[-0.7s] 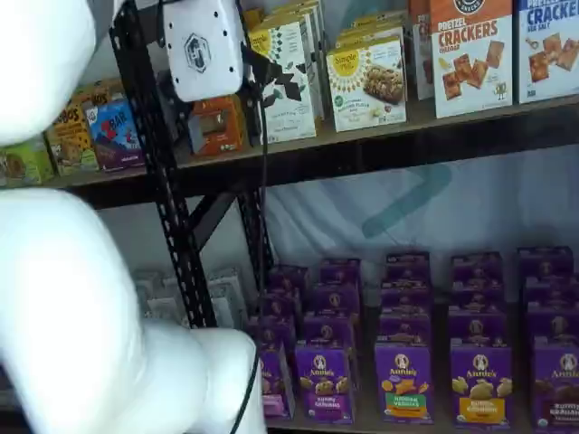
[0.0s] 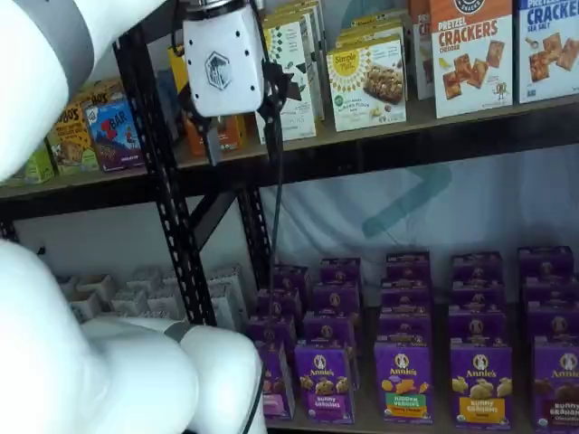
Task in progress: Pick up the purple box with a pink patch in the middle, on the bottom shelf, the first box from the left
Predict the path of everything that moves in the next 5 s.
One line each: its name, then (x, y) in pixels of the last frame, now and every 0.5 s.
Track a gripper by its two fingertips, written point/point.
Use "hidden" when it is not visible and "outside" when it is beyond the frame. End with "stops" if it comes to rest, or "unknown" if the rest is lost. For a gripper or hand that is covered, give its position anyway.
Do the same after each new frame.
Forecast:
gripper: (218, 156)/(271, 153) (219, 184)/(270, 183) (225, 229)/(274, 228) (232, 260)/(278, 261) (241, 299)/(285, 299) (245, 329)/(286, 329) (246, 359)/(286, 360) (246, 376)/(284, 380) (244, 380)/(280, 382) (240, 377)/(274, 379) (239, 374)/(272, 375)

